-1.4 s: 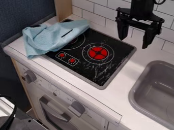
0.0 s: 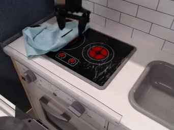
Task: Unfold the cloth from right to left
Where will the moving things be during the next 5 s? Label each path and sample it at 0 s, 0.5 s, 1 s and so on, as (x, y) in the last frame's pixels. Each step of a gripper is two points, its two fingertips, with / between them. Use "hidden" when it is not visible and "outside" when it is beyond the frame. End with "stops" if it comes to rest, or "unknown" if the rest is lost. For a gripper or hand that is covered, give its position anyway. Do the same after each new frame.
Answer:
light blue cloth: (52, 38) (52, 38) (52, 38) (53, 36) (55, 29) (52, 27) (47, 34) (39, 37) (38, 37) stops
black robot gripper: (61, 30)/(80, 36) (61, 35)/(77, 40) (64, 37)/(70, 39) (63, 26)/(68, 27) (52, 4)/(55, 5) (39, 4)/(42, 6) (29, 26)/(32, 27) (17, 35)/(22, 37) (24, 37)/(36, 40) (48, 33)/(63, 36) (71, 28)/(90, 32)

